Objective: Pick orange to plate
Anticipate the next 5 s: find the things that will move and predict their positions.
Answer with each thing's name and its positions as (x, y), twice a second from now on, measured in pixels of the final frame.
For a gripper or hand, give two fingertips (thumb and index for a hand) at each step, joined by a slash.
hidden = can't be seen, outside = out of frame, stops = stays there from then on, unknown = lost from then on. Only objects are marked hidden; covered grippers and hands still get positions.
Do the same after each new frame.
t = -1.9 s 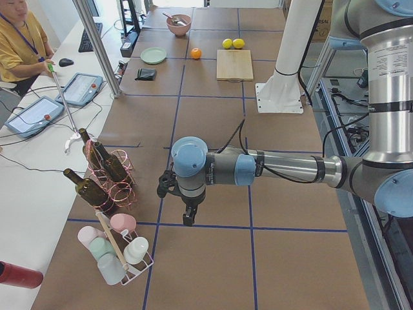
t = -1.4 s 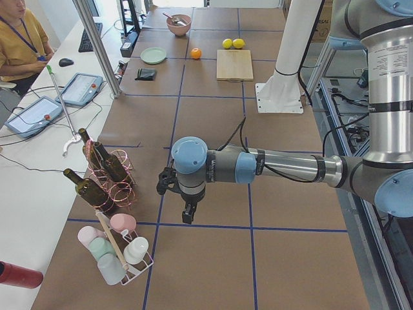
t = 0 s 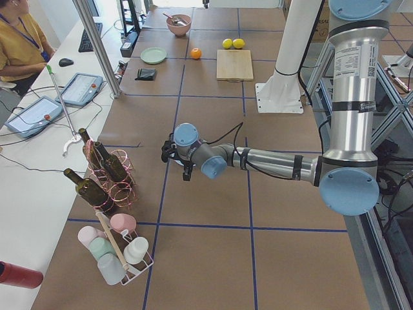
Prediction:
light blue plate: (188, 154) (188, 154) (188, 154) (188, 154) (189, 137) (191, 105) (194, 97) (195, 94) stops
robot's left gripper: (188, 178)/(192, 160) (187, 172)/(189, 156) (187, 171)/(189, 156) (188, 168)/(189, 163) (188, 152)/(188, 152) (193, 111)/(193, 111) (196, 103)/(196, 103) (196, 104)/(196, 103) (197, 103)/(197, 103) (197, 104)/(197, 98) (198, 108)/(197, 94)
robot's right gripper: (207, 6)/(204, 1) (206, 8)/(202, 4) (206, 10)/(203, 6) (206, 11)/(203, 6) (206, 11)/(203, 7) (206, 11)/(203, 7) (205, 11)/(202, 7) (205, 11)/(202, 7) (205, 11)/(202, 6) (205, 12)/(202, 7) (202, 20)/(200, 15)

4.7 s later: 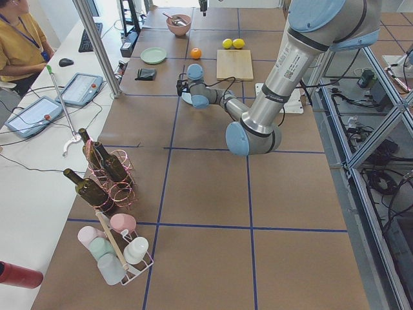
orange: (196, 54) (196, 54) (196, 54) (196, 54) (196, 54) (196, 54) (196, 54) (196, 54) (194, 62) (192, 72) hidden
hand on the right: (46, 54)/(44, 57) (46, 54)/(44, 57) (46, 54)/(44, 57) (46, 54)/(44, 57) (46, 54)/(44, 57) (46, 54)/(44, 57) (46, 55)/(43, 58) (46, 55)/(43, 58) (46, 55)/(42, 58) (46, 54)/(42, 57) (42, 47)/(39, 47)
robot's right gripper: (205, 14)/(202, 9) (200, 27)/(199, 22) (197, 41)/(197, 35) (196, 48)/(196, 42) (197, 51)/(196, 44) (196, 53)/(196, 46) (196, 54)/(195, 48) (194, 55)/(194, 50) (192, 57)/(193, 52) (190, 77)/(192, 73) (190, 88)/(193, 83)

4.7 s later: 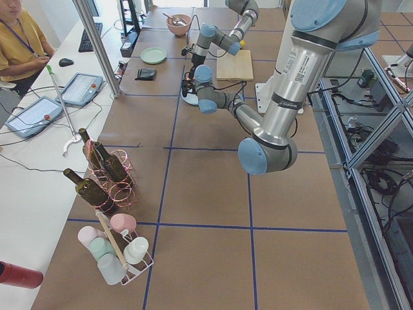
orange: (191, 76) hidden hidden hidden hidden hidden (197, 91) stops
hand on the left: (47, 57)/(50, 60) (44, 56)/(47, 59) (42, 54)/(44, 57) (39, 53)/(42, 56) (40, 53)/(42, 57) (40, 54)/(43, 57) (40, 53)/(43, 57) (41, 54)/(44, 57) (46, 60)/(49, 63) (45, 63)/(48, 66) (45, 64)/(48, 66)
hand on the right: (46, 54)/(42, 57) (39, 42)/(37, 41) (31, 29)/(31, 26) (25, 20)/(27, 14) (26, 21)/(28, 15) (26, 21)/(28, 15) (26, 21)/(28, 14) (27, 23)/(28, 17) (44, 54)/(40, 57) stops
robot's left gripper: (201, 107)/(201, 92) (201, 108)/(201, 93) (201, 108)/(201, 93) (201, 108)/(201, 93) (197, 110)/(198, 95) (186, 133)/(191, 118) (166, 174)/(178, 159) (158, 210)/(173, 191) (171, 218)/(182, 195) stops
robot's right gripper: (189, 83)/(192, 79) (192, 91)/(195, 86) (192, 93)/(195, 86) (191, 89)/(195, 83) (191, 69)/(195, 64) (187, 35)/(189, 29) (191, 9)/(189, 2) (198, 2)/outside stops

